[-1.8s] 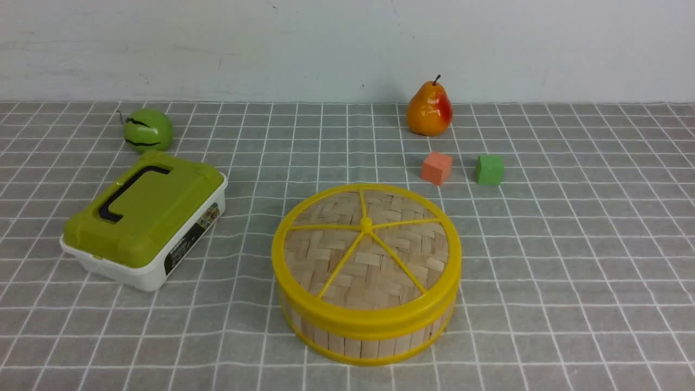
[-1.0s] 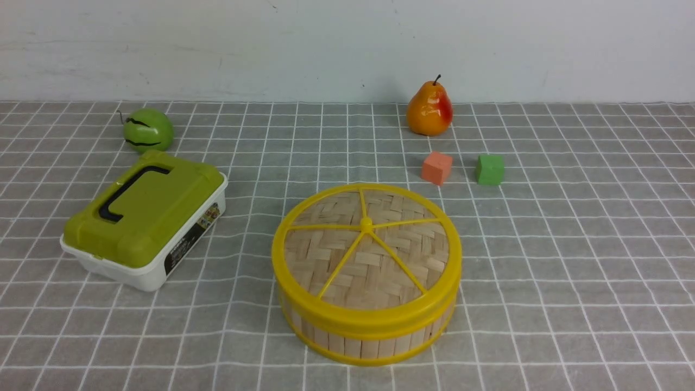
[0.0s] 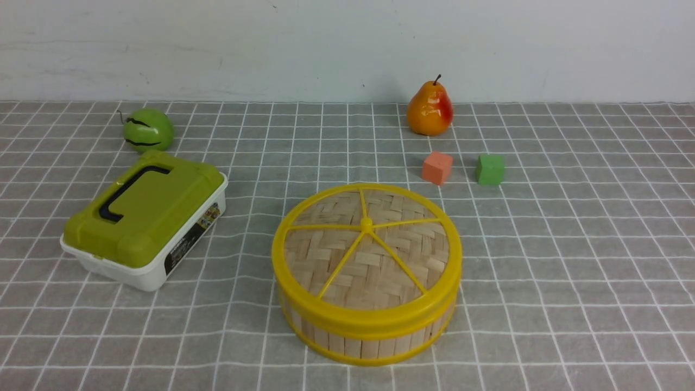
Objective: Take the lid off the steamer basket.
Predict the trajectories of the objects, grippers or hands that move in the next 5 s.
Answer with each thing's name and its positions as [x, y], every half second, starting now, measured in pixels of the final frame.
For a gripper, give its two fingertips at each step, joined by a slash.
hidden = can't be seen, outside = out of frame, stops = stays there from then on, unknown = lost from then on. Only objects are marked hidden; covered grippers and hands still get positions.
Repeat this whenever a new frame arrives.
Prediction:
woven bamboo steamer lid with yellow rim: [367, 257] [367, 257] [367, 257] [367, 257] [367, 257] [367, 257] [367, 257] [367, 257] [367, 257] [367, 257] [506, 231]
robot's right gripper: outside outside outside outside [476, 138]/[477, 137] [340, 193]/[360, 177] [331, 219]/[357, 201] [335, 209]/[358, 195] [339, 229]/[362, 216] [345, 226]/[351, 222] [417, 85]/[425, 80]

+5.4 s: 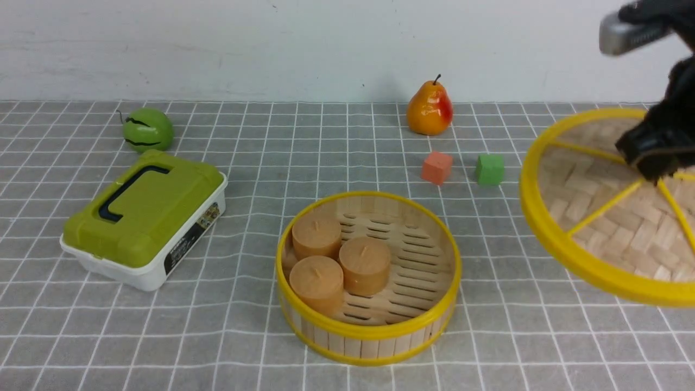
woven bamboo steamer lid with yellow rim: [645, 205] [581, 274] [576, 281] [571, 288] stops
robot's right gripper: [619, 148]/[629, 145] [570, 241]/[578, 240] [554, 232]/[586, 229] outside outside outside outside outside stops

